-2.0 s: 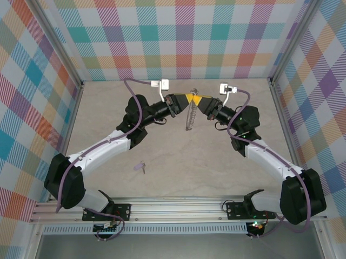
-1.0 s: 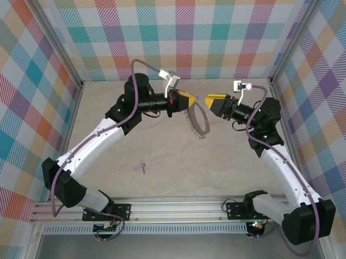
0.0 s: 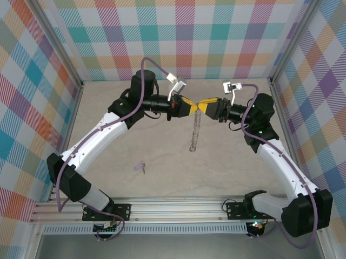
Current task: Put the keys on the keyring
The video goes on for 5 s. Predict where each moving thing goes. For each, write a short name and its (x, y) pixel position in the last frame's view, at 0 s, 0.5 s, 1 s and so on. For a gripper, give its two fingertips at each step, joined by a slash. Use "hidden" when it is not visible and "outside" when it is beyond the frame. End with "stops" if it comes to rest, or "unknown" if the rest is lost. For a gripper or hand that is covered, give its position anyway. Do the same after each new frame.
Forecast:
large metal keyring with small rings: (196, 127) (197, 129) (194, 125) (195, 124) (196, 120) (197, 115) (197, 108) (196, 108) (195, 110) (192, 112) (186, 112)
robot's left gripper: (196, 108)/(196, 108) (196, 108)/(196, 108) (197, 108)/(197, 108) (187, 97)/(191, 101) (187, 96)/(189, 98) (195, 96)/(197, 98) (197, 97)/(198, 99) (197, 97)/(198, 97) (198, 97)/(198, 97) (197, 99)/(197, 99) (176, 94)/(176, 94)
robot's right gripper: (199, 105)/(200, 103) (200, 107)/(201, 105) (200, 107)/(200, 106) (200, 106)/(200, 106) (202, 98)/(202, 98) (203, 93)/(203, 93) (201, 93)/(201, 93) (201, 93)/(201, 93) (201, 94)/(201, 93) (200, 97)/(200, 94) (207, 114)/(211, 111)

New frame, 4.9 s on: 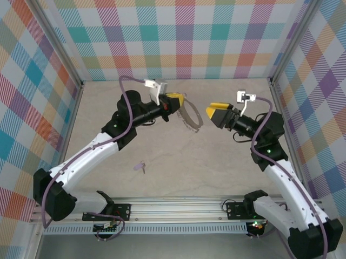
large metal keyring with small rings: (190, 114) (171, 105) (152, 97) (134, 89) (127, 88) (127, 88) (126, 87) (125, 89) (127, 89) stops
key with purple tag: (140, 167) (140, 167) (140, 167) (140, 167) (140, 167) (140, 167) (141, 166) (144, 166) (151, 164) (159, 162) (162, 161)
robot's left gripper: (182, 96)/(182, 96) (159, 87)/(159, 87) (137, 77)/(137, 77) (123, 72)/(123, 72) (117, 71)/(117, 71) (116, 71)/(116, 71) (117, 71)/(117, 71) (117, 72)/(117, 72) (119, 72)/(119, 72) (120, 72)/(120, 72) (122, 73)/(122, 73)
robot's right gripper: (207, 109)/(210, 105) (180, 145)/(187, 145) (149, 156)/(159, 155) (141, 160)/(152, 158) (138, 164)/(148, 161) (140, 164)/(146, 162) (142, 163)/(145, 162) (145, 162)/(147, 162) (165, 157)/(166, 157) (175, 154)/(182, 153) (161, 155)/(167, 152)

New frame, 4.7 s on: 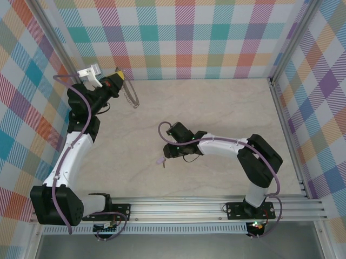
large metal keyring with small rings: (129, 89) (130, 89) (130, 90) (130, 90) (130, 90) (133, 91) (147, 98) (171, 109) (192, 120) (196, 125) (198, 126)
key with purple tag: (162, 161) (162, 161) (161, 161) (160, 161) (159, 162) (165, 158) (181, 140) (196, 123) (202, 117) (200, 117) (199, 115)
robot's left gripper: (121, 73)/(122, 72) (122, 73)/(122, 73) (122, 73)/(122, 73) (123, 73)/(123, 73) (123, 73)/(123, 73) (124, 73)/(124, 73) (133, 79)/(133, 79) (172, 92)/(172, 92) (191, 107)/(191, 107) (195, 111)/(195, 111) (195, 112)/(195, 112)
robot's right gripper: (166, 153)/(173, 151) (162, 158)/(167, 155) (162, 161)/(166, 158) (163, 159)/(166, 158) (163, 159)/(164, 159) (170, 156)/(170, 156) (181, 141)/(181, 141) (200, 121)/(200, 121) (206, 113)/(206, 113) (201, 115)/(201, 115) (201, 113)/(201, 113)

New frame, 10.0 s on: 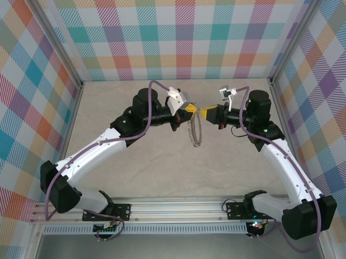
large metal keyring with small rings: (195, 125) (195, 125) (195, 126) (195, 126) (198, 124) (200, 122) (202, 122) (202, 121) (197, 120) stops
robot's left gripper: (196, 110)/(196, 110) (197, 109)/(197, 109) (197, 110)/(197, 110) (198, 110)/(198, 110) (199, 103)/(199, 103) (200, 103)/(200, 104) (201, 102)/(201, 102) (202, 103)/(202, 103) (201, 102)/(201, 102) (179, 85)/(192, 96) (174, 76)/(186, 85)
robot's right gripper: (201, 112)/(201, 112) (199, 114)/(199, 114) (201, 117)/(201, 117) (199, 118)/(199, 118) (210, 116)/(211, 114) (211, 102)/(214, 100) (208, 101)/(209, 99) (204, 105)/(204, 103) (204, 105)/(204, 105) (203, 107)/(203, 107) (199, 105)/(199, 105)

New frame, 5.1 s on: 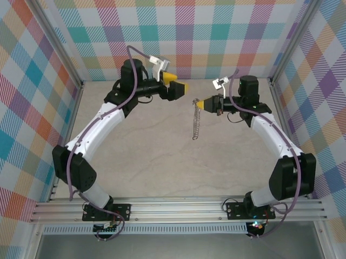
large metal keyring with small rings: (196, 119) (191, 112) (190, 112) (191, 114) (192, 111) (191, 112) (194, 110) stops
key with purple tag: (198, 108) (196, 105) (195, 103) (195, 103) (195, 103) (196, 103) (200, 103) (202, 102) (202, 101) stops
robot's left gripper: (176, 77)/(187, 86) (185, 85)/(188, 87) (188, 92)/(189, 92) (191, 93)/(192, 94) (192, 96)/(193, 96) (194, 96)/(194, 96) (196, 94)/(196, 94) (196, 94)/(196, 94) (196, 92)/(196, 92) stops
robot's right gripper: (198, 104)/(198, 104) (195, 99)/(195, 99) (195, 97)/(195, 97) (195, 97)/(195, 97) (195, 96)/(195, 96) (195, 96)/(195, 96) (197, 100)/(197, 99) (201, 100)/(201, 99) (201, 101)/(201, 100) (200, 101)/(200, 100) (200, 104)/(200, 104)

